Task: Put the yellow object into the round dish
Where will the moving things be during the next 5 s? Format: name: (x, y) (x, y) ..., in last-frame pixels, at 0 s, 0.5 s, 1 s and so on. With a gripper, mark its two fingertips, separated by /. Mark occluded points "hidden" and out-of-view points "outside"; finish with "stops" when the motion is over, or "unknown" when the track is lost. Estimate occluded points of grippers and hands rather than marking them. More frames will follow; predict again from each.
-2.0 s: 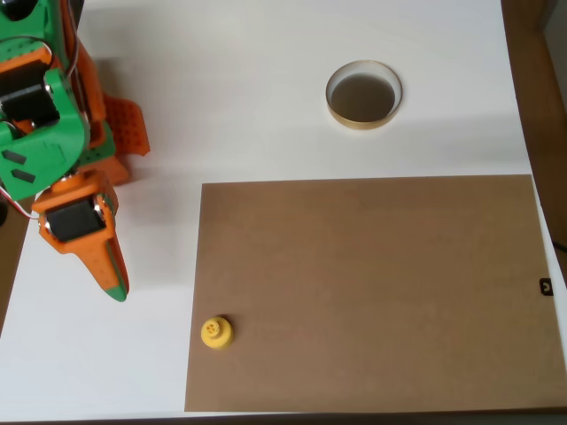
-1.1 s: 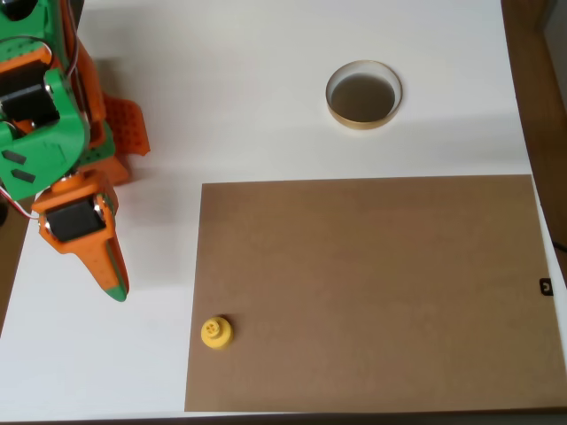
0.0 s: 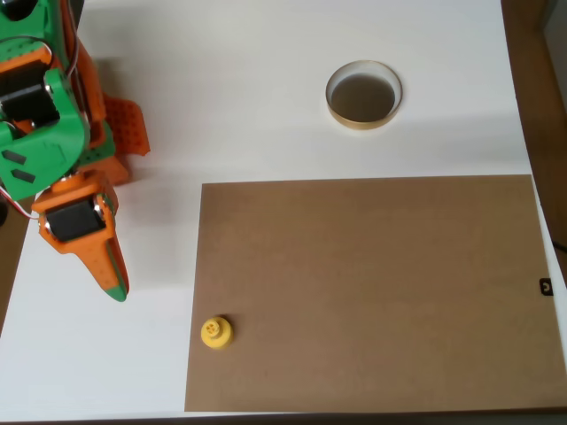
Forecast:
gripper: (125, 298)/(125, 298) (125, 298)/(125, 298) (128, 297)/(128, 297) (146, 291)/(146, 291) (137, 292)/(139, 299) (154, 290)/(168, 313) (177, 289)/(206, 319) (187, 299)/(224, 346) (198, 303)/(235, 349) (204, 305)/(235, 340) (206, 315)/(226, 339)

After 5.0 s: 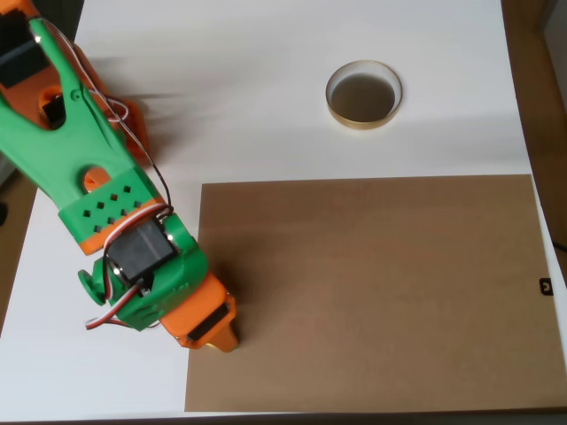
small yellow cylindrical peg: (216, 333) hidden hidden (241, 228) (275, 162) (302, 121) (332, 92) (348, 75) (358, 73) (358, 83) (355, 87)
gripper: (206, 315)/(227, 341) (205, 314)/(217, 328) (211, 304)/(223, 316) (241, 227)/(258, 231) (271, 165)/(289, 162) (295, 125)/(312, 120) (320, 100)/(335, 93) (338, 83)/(352, 76) (348, 81)/(362, 73) (348, 85)/(364, 77) (346, 82)/(377, 65)

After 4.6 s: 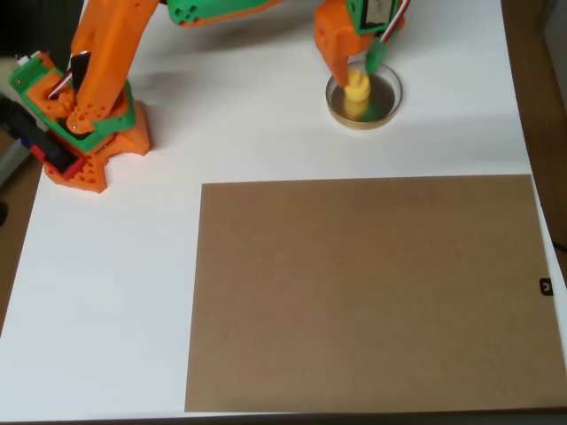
gripper: (347, 84)/(363, 75) (346, 82)/(378, 64) (314, 108)/(350, 87) (264, 207)/(308, 197) (221, 289)/(257, 300) (186, 315)/(212, 342) (167, 289)/(185, 311) (156, 282)/(170, 304) (149, 283)/(157, 304) (152, 279)/(153, 280) (142, 284)/(142, 284)

